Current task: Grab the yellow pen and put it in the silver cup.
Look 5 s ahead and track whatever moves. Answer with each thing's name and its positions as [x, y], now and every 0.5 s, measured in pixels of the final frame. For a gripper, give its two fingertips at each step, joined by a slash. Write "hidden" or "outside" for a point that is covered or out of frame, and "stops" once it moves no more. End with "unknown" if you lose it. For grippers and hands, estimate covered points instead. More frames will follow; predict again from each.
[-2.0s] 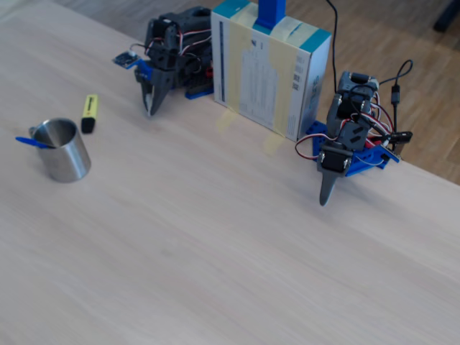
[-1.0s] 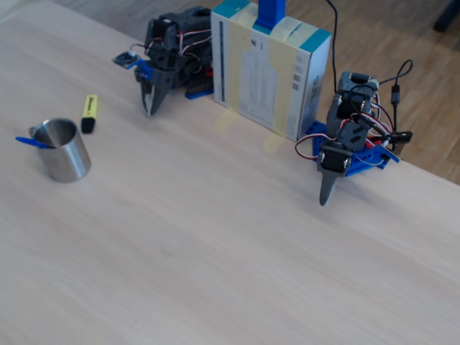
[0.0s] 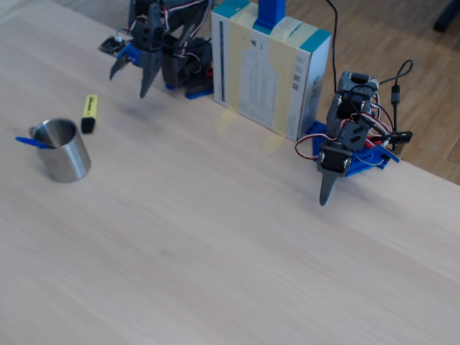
gripper: [134, 103]/[129, 93] [116, 91]/[109, 79] [112, 100]/[102, 87] [111, 105]/[102, 91] [113, 105]/[107, 90] [97, 102]/[92, 87] [89, 102]/[79, 89] [101, 119]/[88, 107] [107, 128]/[94, 116] [110, 125]/[99, 112] [111, 121]/[102, 108]

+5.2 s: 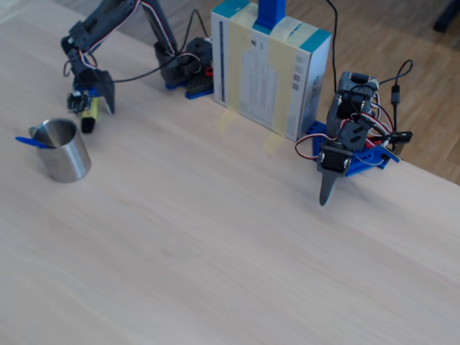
yellow highlighter pen: [89, 114] [93, 114] [100, 116] [100, 116] [103, 116] [103, 114] [103, 112] [102, 111] [98, 107] [92, 102] [87, 104]
gripper: [112, 121]/[102, 107] [109, 120]/[104, 112] [109, 120]/[106, 115] [109, 120]/[105, 114] [109, 119]/[105, 114] [107, 115]/[103, 110] [105, 114]/[102, 109] [105, 114]/[103, 109] [101, 109]/[98, 104] [92, 101]/[90, 97] [94, 108]/[91, 105]

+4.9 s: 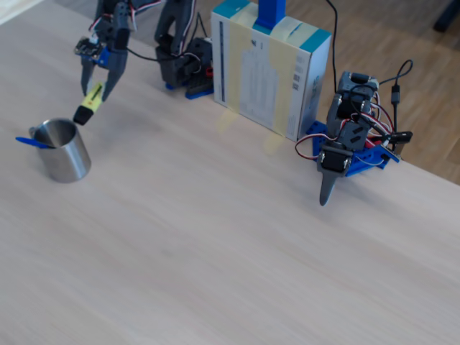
yellow highlighter pen: [90, 104] [77, 101] [67, 94] [61, 81] [56, 68] [53, 65] [51, 79] [50, 99] [41, 114] [39, 117] [37, 120]
gripper: [93, 106]/[90, 102] [85, 106]/[83, 103] [74, 100]/[72, 100] [65, 85]/[63, 88] [63, 71]/[59, 75] [57, 70]/[52, 75] [57, 84]/[52, 89] [55, 107]/[50, 111] [46, 124]/[42, 128] [42, 124]/[38, 127] [45, 133]/[42, 136]

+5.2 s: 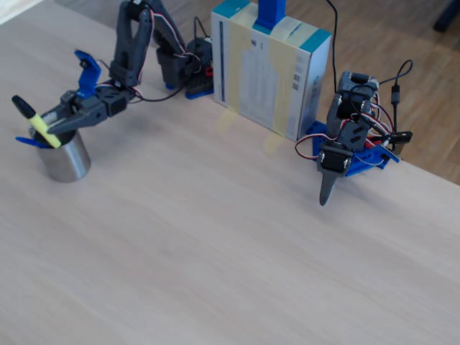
yellow highlighter pen: [37, 121] [38, 123] [31, 118] [24, 111] [23, 112] [24, 116] [25, 117] [26, 116] [29, 115] [33, 118] [37, 121]
gripper: [41, 130]/[38, 133] [43, 131]/[39, 134] [35, 127]/[32, 130] [24, 118]/[21, 121] [24, 120]/[22, 122] [27, 127]/[24, 130] [26, 127]/[24, 130] [25, 126]/[23, 129] [31, 123]/[28, 125] [35, 126]/[33, 128] [39, 129]/[37, 131]

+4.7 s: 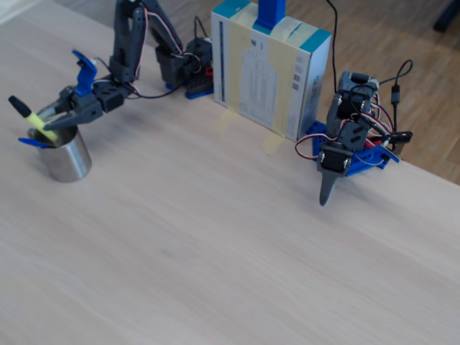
yellow highlighter pen: [34, 119] [38, 122] [39, 123] [42, 129] [50, 143] [53, 149] stops
gripper: [36, 127]/[34, 129] [41, 130]/[38, 132] [42, 131]/[40, 132] [42, 131]/[40, 132] [44, 133]/[38, 137] [46, 132]/[37, 138] [49, 133]/[38, 140] [52, 129]/[42, 136] [68, 115]/[58, 123] [81, 107]/[75, 115] [90, 105]/[87, 113]

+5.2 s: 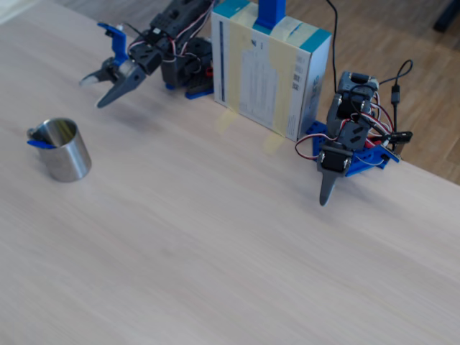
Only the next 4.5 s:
gripper: [92, 105]/[89, 113] [103, 111]/[103, 115] [115, 114]/[116, 113] [128, 116]/[130, 111] [137, 117]/[140, 109] [143, 119]/[145, 111] [144, 119]/[144, 112] [147, 120]/[146, 118] stops

